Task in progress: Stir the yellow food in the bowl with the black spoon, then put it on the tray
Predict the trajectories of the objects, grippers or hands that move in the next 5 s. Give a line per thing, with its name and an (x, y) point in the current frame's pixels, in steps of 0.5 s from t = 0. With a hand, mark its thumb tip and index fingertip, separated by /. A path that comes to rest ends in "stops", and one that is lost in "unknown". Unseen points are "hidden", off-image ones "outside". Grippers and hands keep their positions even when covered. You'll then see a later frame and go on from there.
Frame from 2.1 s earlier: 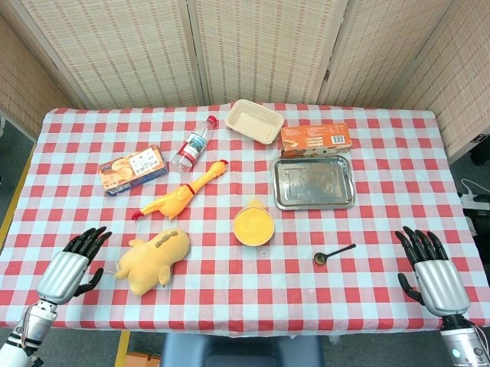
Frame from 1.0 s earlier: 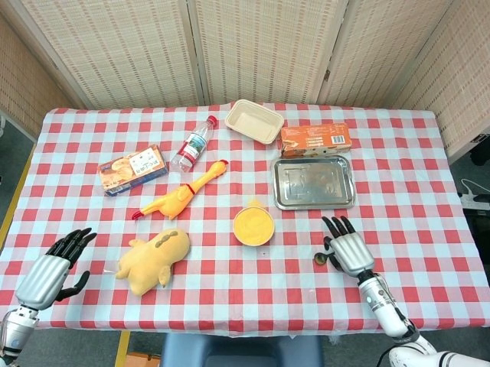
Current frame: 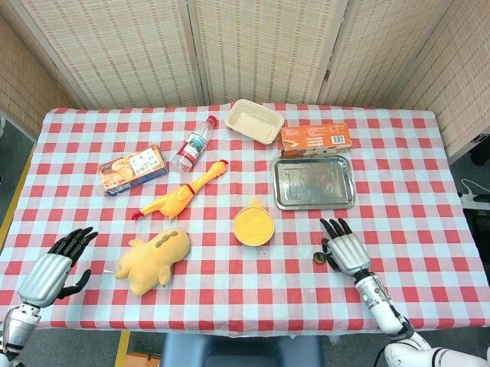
black spoon: (334, 254) (334, 255) (329, 246) (301, 229) (268, 221) (262, 222) stops
left robot hand: (89, 270)/(97, 232) (89, 270)/(97, 232) (90, 271)/(99, 234) (92, 273)/(102, 235) (92, 274)/(102, 236) (93, 274)/(103, 236) (96, 274)/(107, 236) stops
right robot hand: (328, 257)/(325, 251) (328, 258)/(325, 252) (322, 249)/(320, 243) (294, 230)/(291, 224) (262, 222)/(258, 214) (267, 221)/(263, 212) (281, 219)/(277, 210) stops

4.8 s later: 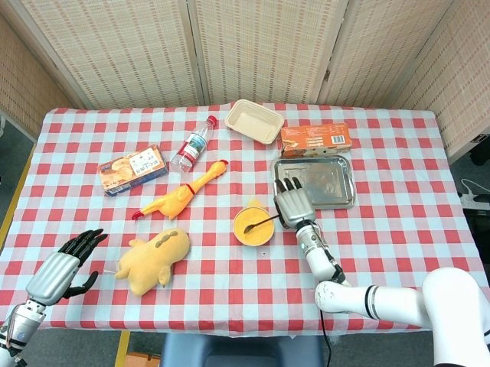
black spoon: (263, 223) (262, 216) (263, 214) (265, 213) (264, 218) (265, 218) (263, 215) (265, 222) (271, 229) (271, 228) (269, 220)
right robot hand: (281, 217)/(278, 209) (280, 218)/(278, 210) (282, 216)/(279, 209) (281, 213)/(276, 205) (278, 217)/(274, 209) (281, 217)/(277, 209) (279, 215)/(274, 207) (281, 221)/(277, 212) (289, 228)/(284, 218) (289, 226)/(284, 217) (287, 220)/(283, 211)

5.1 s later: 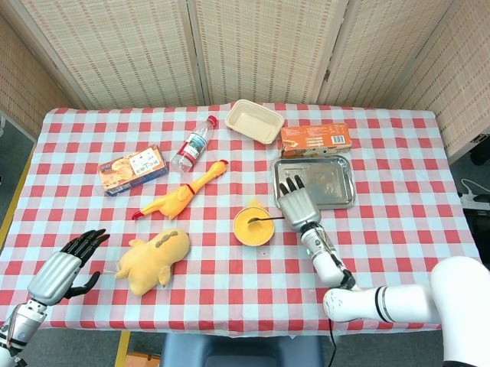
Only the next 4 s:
black spoon: (269, 219) (273, 230) (271, 224) (270, 217) (267, 218) (269, 215) (288, 197) (305, 198) (309, 201)
right robot hand: (287, 219)/(283, 210) (291, 229)/(287, 220) (289, 223)/(285, 214) (289, 218)/(286, 209) (285, 218)/(281, 209) (288, 216)/(285, 208) (307, 200)/(304, 193) (319, 201)/(316, 192) (356, 231)/(352, 204)

